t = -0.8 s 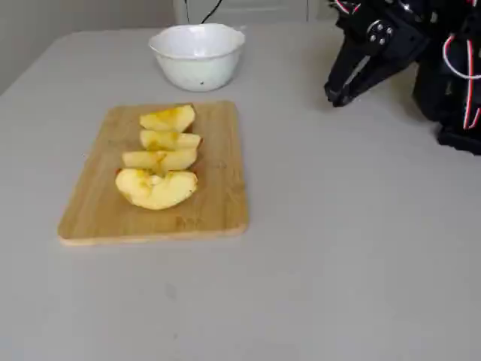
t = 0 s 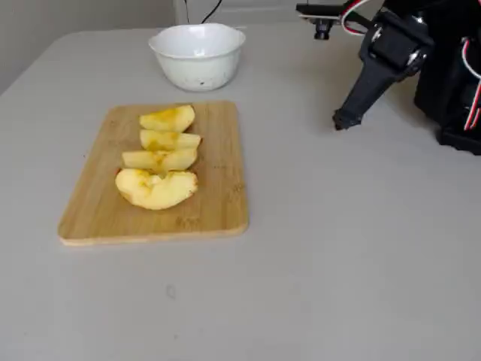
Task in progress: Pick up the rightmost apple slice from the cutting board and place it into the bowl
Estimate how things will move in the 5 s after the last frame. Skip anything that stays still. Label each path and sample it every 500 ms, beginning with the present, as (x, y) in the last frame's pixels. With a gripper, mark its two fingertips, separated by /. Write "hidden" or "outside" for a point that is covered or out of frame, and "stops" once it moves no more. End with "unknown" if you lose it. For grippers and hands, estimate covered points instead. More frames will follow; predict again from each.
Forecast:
yellow apple slice: (168, 119) (158, 120) (147, 121) (137, 122) (137, 122) (137, 122) (140, 120) (142, 118) (140, 116) hidden hidden
black robot gripper: (340, 128)/(337, 123) (271, 113)/(276, 103) (202, 99)/(216, 84) (133, 84)/(156, 65) (133, 103)/(154, 82) (133, 121)/(152, 100) (138, 132)/(150, 113) (143, 133)/(149, 116) (147, 132)/(150, 117) outside outside

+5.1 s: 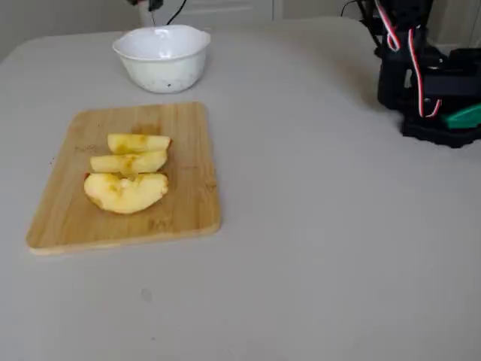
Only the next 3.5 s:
black robot gripper: outside outside outside outside outside (312, 67)/(305, 62) (309, 80)/(302, 74) (307, 92)/(299, 86)

